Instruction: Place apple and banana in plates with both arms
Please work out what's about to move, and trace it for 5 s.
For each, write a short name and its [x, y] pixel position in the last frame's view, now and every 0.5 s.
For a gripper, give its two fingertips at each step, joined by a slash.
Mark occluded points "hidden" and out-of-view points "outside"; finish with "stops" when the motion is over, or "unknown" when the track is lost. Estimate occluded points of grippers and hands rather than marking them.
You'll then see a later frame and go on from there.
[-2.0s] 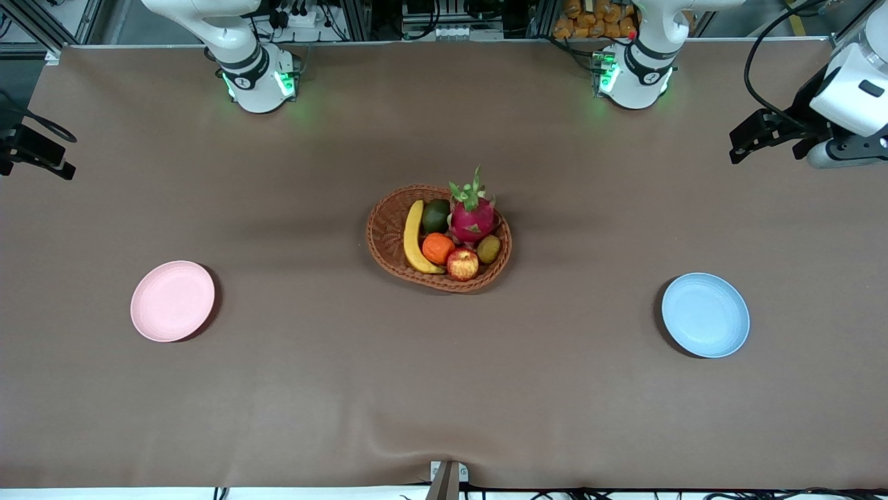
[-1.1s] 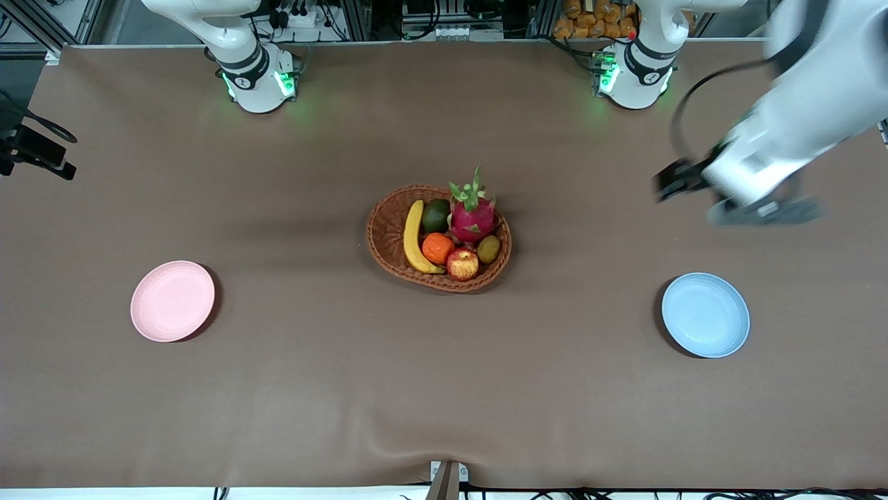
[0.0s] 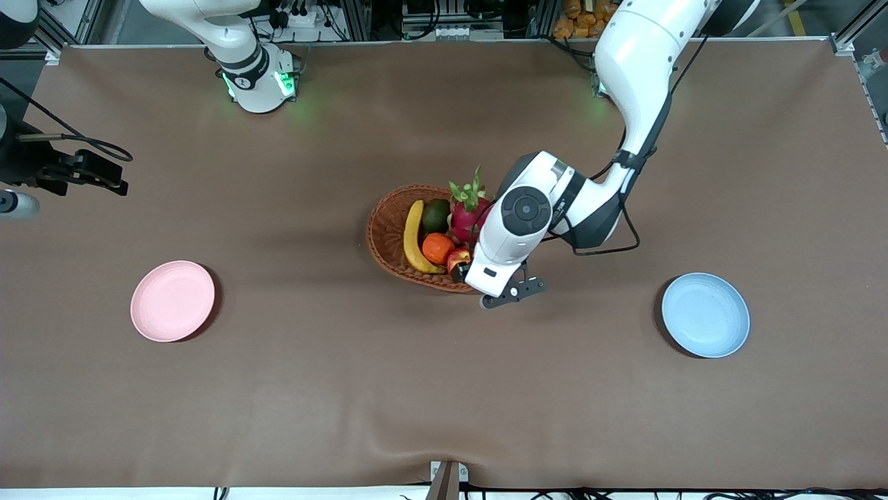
red apple: [462, 264] hidden hidden hidden hidden [569, 280] [676, 299] [705, 313] [698, 329] [683, 312] [687, 309]
robot's left gripper: [464, 279]/[501, 267] [451, 273]/[487, 262] [446, 267]/[482, 258] [446, 264]/[475, 256] [455, 267]/[484, 259] [574, 269]/[607, 259] [676, 293]/[707, 290] [695, 306]/[724, 307] [699, 311]/[738, 313] [749, 307]/[796, 314] [777, 254]/[835, 258]
robot's right gripper: [69, 190]/[125, 190] [110, 214]/[161, 211] [120, 219]/[171, 215] [119, 219]/[170, 215] [123, 227]/[174, 223] [174, 240]/[224, 231] [274, 236]/[318, 224] [340, 235]/[380, 231] [370, 239]/[406, 242] [384, 233]/[418, 236] [388, 232]/[417, 235]

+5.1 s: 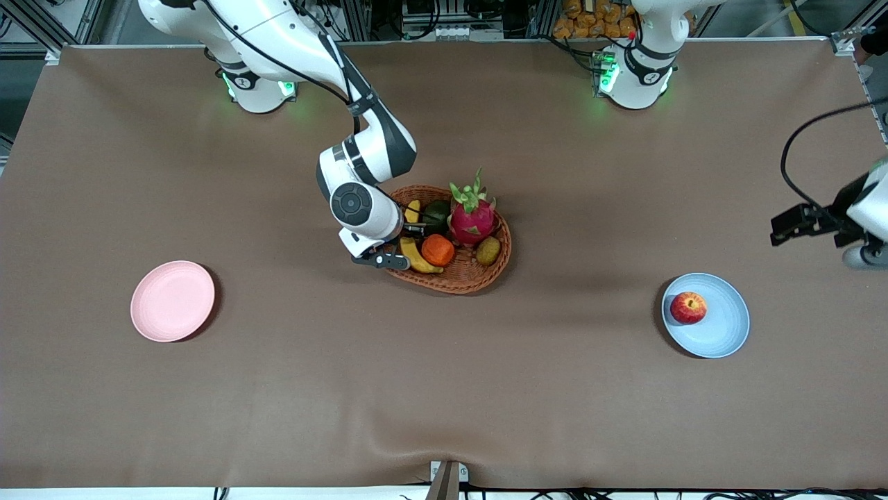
yellow banana: [413, 242] [413, 242] [414, 243] [378, 248] [285, 261] [184, 270] [158, 278] [170, 291] stops
robot's left gripper: [776, 244]/[834, 245] [768, 195]/[828, 191] [766, 181]/[826, 177] [753, 177]/[812, 174] [730, 176]/[789, 172] [728, 176]/[786, 171] [728, 167]/[786, 161] [732, 167]/[790, 160] [740, 168]/[797, 160] stops
robot's right gripper: [393, 232]/[417, 234] [398, 233]/[420, 236] [404, 235]/[419, 238] [370, 238]/[386, 241] [271, 252]/[288, 256] [172, 257]/[189, 261] [148, 270]/[164, 274] [155, 285]/[173, 288] [111, 293]/[151, 299] [59, 255]/[106, 257] [43, 208]/[94, 206]

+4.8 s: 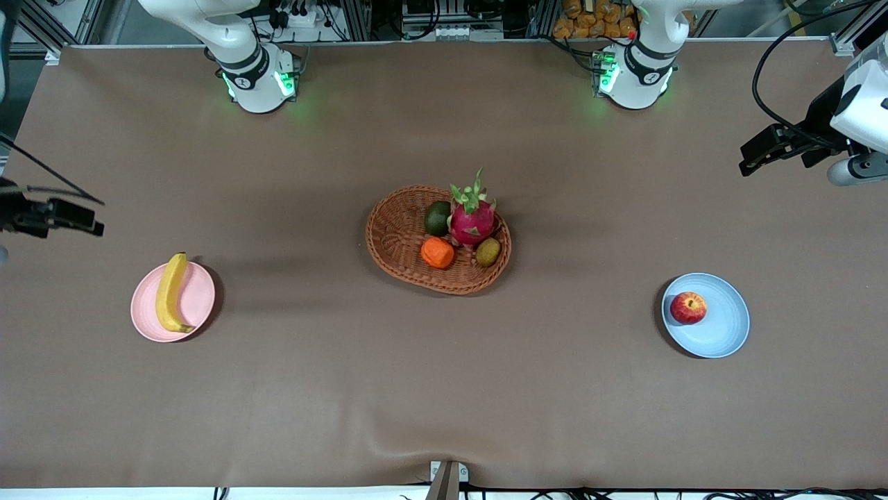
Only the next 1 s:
robot's right gripper: [49, 231]/[100, 229] [41, 185]/[93, 184] [34, 182]/[89, 182]

